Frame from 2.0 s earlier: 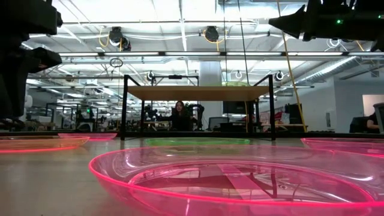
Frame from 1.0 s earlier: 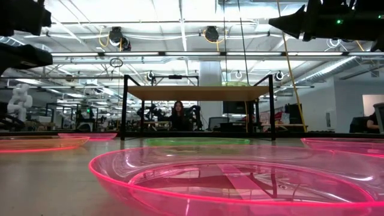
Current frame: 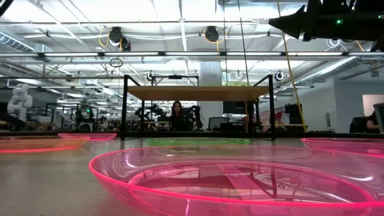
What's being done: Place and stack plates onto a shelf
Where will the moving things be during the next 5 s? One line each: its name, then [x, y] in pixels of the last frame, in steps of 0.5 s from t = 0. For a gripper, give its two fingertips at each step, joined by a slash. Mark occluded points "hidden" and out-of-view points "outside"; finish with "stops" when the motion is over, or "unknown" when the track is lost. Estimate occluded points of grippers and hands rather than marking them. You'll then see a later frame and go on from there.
robot's left gripper: outside outside outside outside outside [26, 65]/[26, 64] [19, 93]/[19, 93] [30, 76]/[30, 76] [3, 82]/[3, 82] outside outside

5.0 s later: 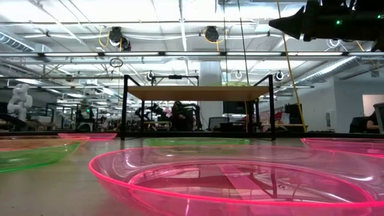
translucent green plate: [18, 156] [23, 155] [23, 155] [23, 155] [24, 155] [27, 155] [34, 157] [66, 118] [117, 48] [162, 27] [198, 30]
robot's left gripper: outside outside outside outside outside outside outside outside [93, 40]/[93, 40] [146, 35]/[146, 35] [188, 35]/[188, 35]

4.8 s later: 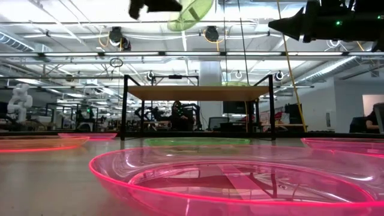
translucent green plate: [191, 12] [208, 57] [220, 62] [223, 61] [221, 63] [226, 68] [226, 78] [225, 74] [225, 75] [225, 81] [226, 86]
robot's left gripper: [181, 12]/[181, 12] [198, 59]/[198, 59] [212, 67]/[212, 67] [210, 66]/[210, 66] [208, 68]/[208, 68] [216, 70]/[216, 70] [214, 78]/[213, 78] [212, 79]/[211, 80] [212, 79]/[211, 80] [209, 71]/[207, 75] [198, 40]/[197, 42]
robot's right gripper: [268, 25]/[269, 26] [269, 23]/[270, 24] [270, 21]/[271, 22] [271, 20]/[272, 21] [272, 17]/[274, 18] [272, 18]/[274, 19] [271, 21]/[273, 22] stops

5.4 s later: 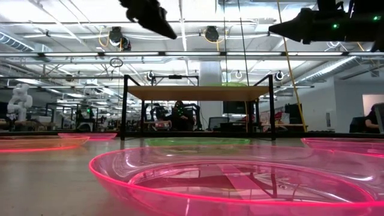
robot's left gripper: [174, 39]/[173, 39] [148, 13]/[147, 12] [139, 16]/[139, 14] [139, 19]/[140, 19] [139, 23]/[140, 23] [138, 17]/[139, 17] stops
robot's right gripper: [269, 29]/[270, 30] [265, 32]/[266, 33] [263, 49]/[264, 49] [272, 80]/[274, 81] [283, 103]/[285, 104] [274, 85]/[275, 87] [278, 92]/[278, 94] [309, 114]/[310, 116] [313, 126]/[314, 129] [328, 139]/[329, 143] [329, 132]/[327, 138]

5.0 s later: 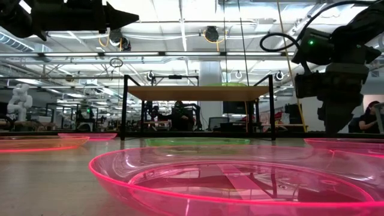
translucent pink plate: [358, 146] [358, 146] [342, 146] [314, 121] [236, 40] [223, 57] [220, 67] [223, 76] [223, 77] [224, 80] [225, 83]
robot's right gripper: [329, 132]/[327, 138] [336, 143]/[335, 148] [330, 142]/[330, 142] [293, 110]/[293, 110] [246, 44]/[246, 44] [239, 50]/[239, 50] [233, 66]/[233, 66] [237, 74]/[238, 74] [235, 68]/[238, 71] [236, 32]/[237, 36] [255, 28]/[253, 33]

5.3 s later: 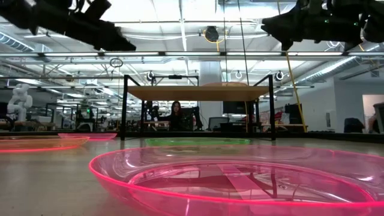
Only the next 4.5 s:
translucent pink plate: [88, 137] [88, 137] [88, 137] [88, 137] [88, 137] [88, 137] [90, 128] [92, 126] [91, 133] [91, 137]
robot's left gripper: [135, 48]/[136, 49] [103, 79]/[104, 80] [90, 116]/[91, 118] [93, 125]/[92, 129] [91, 127]/[91, 130] [94, 128]/[94, 131] [91, 131]/[91, 134] [89, 136]/[89, 140] [93, 131]/[93, 135] [92, 127]/[92, 130]

